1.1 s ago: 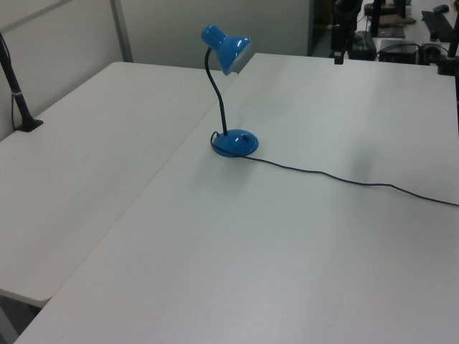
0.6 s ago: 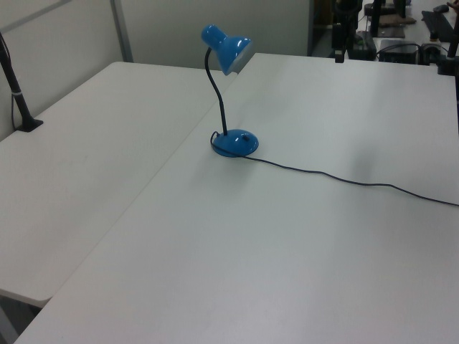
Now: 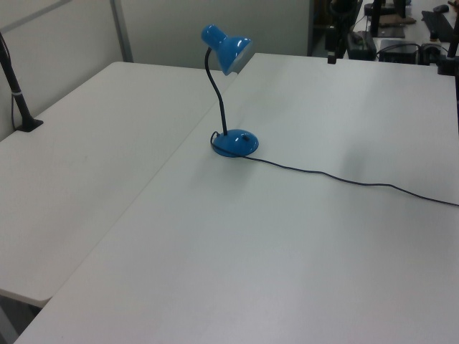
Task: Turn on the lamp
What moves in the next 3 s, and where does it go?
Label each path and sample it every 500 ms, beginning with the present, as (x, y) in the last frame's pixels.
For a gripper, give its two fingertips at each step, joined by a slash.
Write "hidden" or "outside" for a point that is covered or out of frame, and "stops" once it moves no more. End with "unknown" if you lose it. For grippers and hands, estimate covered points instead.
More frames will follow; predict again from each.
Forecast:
gripper: (343, 52)/(334, 63) (307, 81)/(307, 81) (277, 106)/(277, 106) (260, 121)/(260, 121) (248, 131)/(248, 131) (243, 134)/(243, 134) (246, 120)/(246, 120)

